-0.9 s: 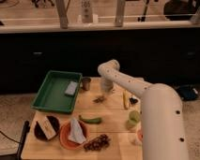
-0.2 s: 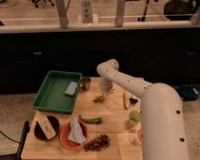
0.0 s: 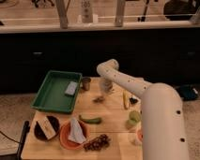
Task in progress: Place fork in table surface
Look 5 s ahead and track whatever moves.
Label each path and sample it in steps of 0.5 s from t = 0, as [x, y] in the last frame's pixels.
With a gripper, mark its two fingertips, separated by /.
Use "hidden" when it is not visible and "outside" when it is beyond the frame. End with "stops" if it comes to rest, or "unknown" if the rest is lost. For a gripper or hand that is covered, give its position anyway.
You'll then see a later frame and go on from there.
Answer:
metal fork: [103, 96] [102, 97] [102, 98] [102, 99] [102, 101] [102, 104] [102, 107] [102, 108] stops
robot's right gripper: [104, 98]/[103, 97] [104, 98]/[103, 97] [103, 98]/[103, 97] [103, 99]/[103, 99] [102, 102]/[102, 101] [103, 105]/[102, 103] [108, 111]/[98, 102] [110, 113]/[96, 100] stops

